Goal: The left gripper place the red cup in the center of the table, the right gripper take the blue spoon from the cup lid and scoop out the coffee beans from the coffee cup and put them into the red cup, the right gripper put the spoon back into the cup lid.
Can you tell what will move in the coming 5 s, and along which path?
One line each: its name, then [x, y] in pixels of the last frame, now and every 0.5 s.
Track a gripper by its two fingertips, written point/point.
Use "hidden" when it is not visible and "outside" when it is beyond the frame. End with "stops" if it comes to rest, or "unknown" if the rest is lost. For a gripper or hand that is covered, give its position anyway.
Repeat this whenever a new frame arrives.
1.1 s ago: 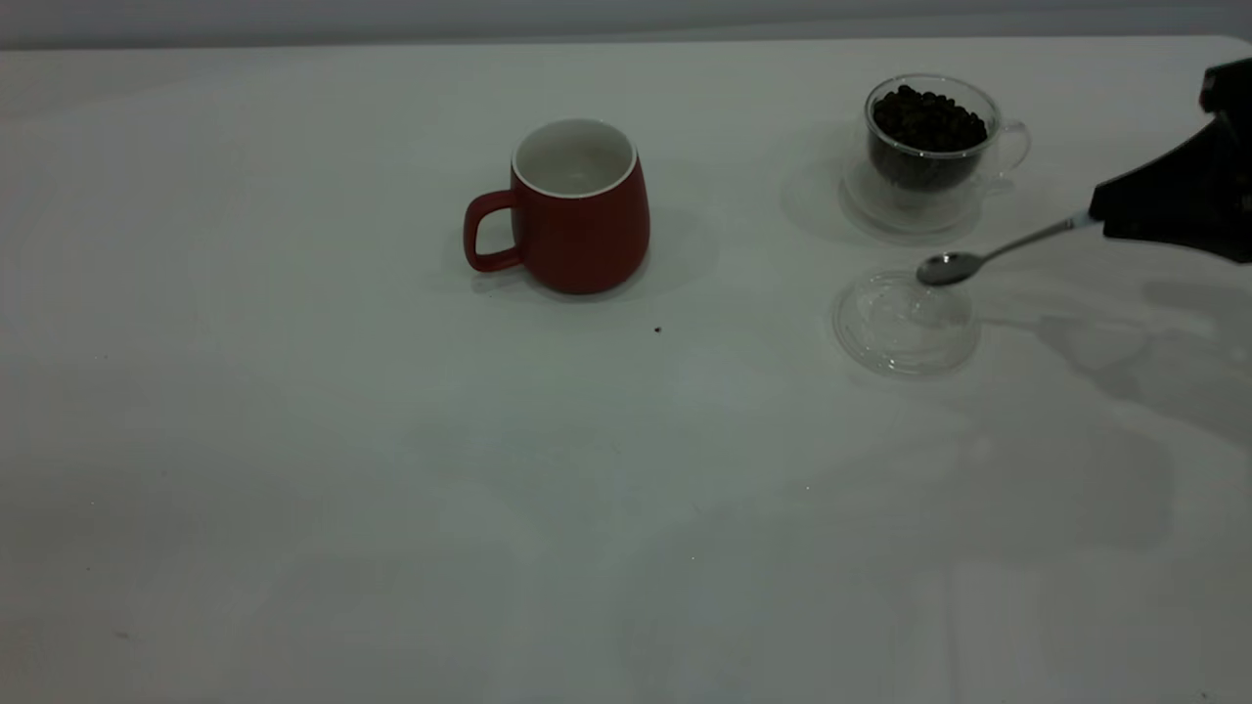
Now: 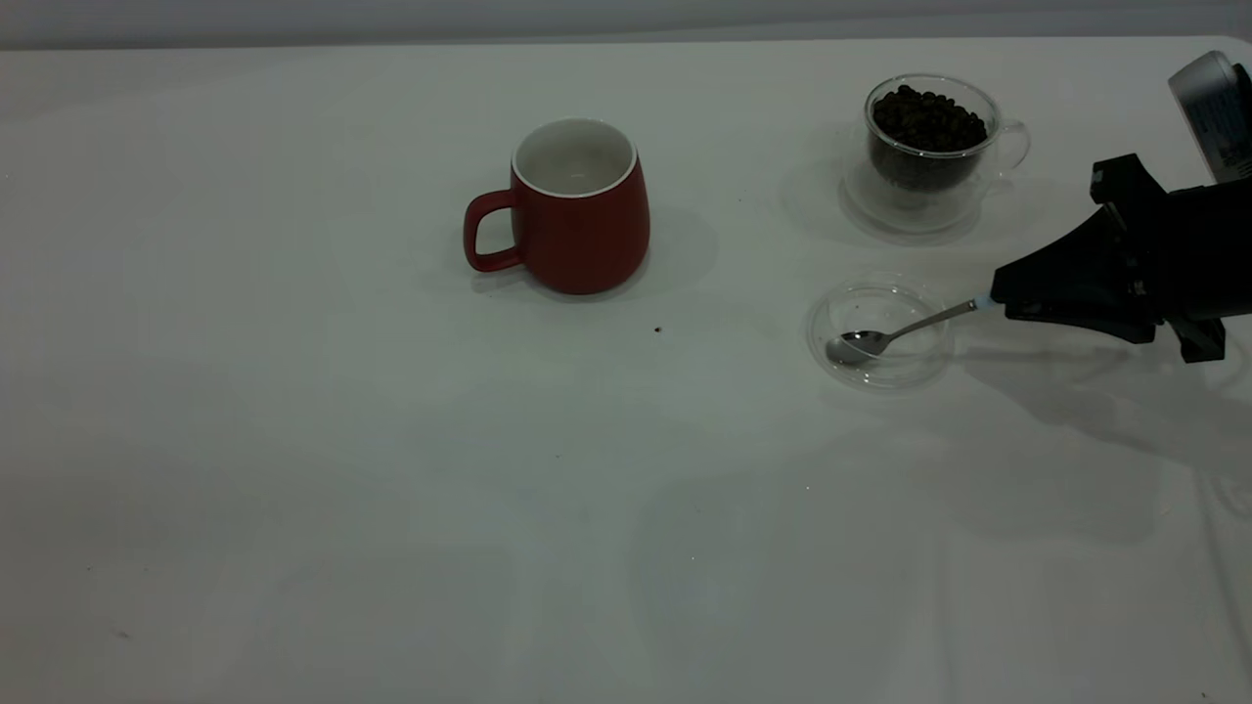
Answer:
robot's right gripper: [1001, 292]/[1009, 305] [996, 284]/[1016, 315] [989, 286]/[1025, 334] [988, 288]/[1027, 338] [985, 311]/[1030, 357] [993, 321]/[1041, 365] [1003, 297]/[1051, 340] [1092, 133]/[1154, 169] outside outside outside

